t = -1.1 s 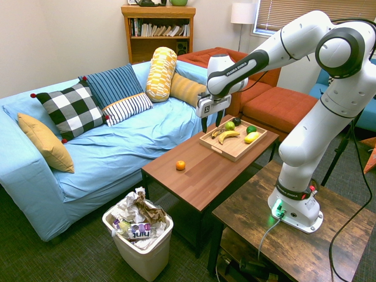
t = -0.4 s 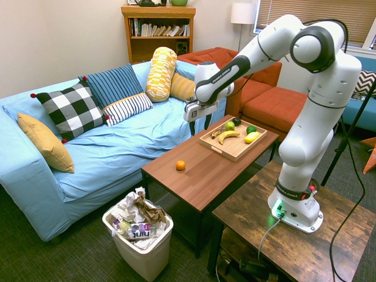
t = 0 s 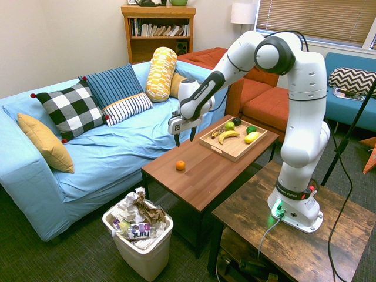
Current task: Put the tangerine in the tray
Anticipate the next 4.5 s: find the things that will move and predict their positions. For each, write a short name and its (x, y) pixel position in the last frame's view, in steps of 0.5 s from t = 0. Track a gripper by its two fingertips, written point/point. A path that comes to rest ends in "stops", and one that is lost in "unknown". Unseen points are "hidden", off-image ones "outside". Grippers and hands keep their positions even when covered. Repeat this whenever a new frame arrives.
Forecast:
orange tangerine: (180, 166) (180, 166) (180, 166) (180, 166) (180, 166) (183, 153) (204, 127) (226, 130) (231, 139) (231, 142)
robot gripper: (178, 147)/(191, 141) (176, 159)/(188, 152) (175, 166)/(186, 160) (175, 169)/(185, 163) (175, 168)/(183, 164) (179, 156)/(185, 151) (200, 129)/(207, 126) (222, 131)/(231, 129) (227, 141)/(235, 139) (227, 143)/(234, 141)

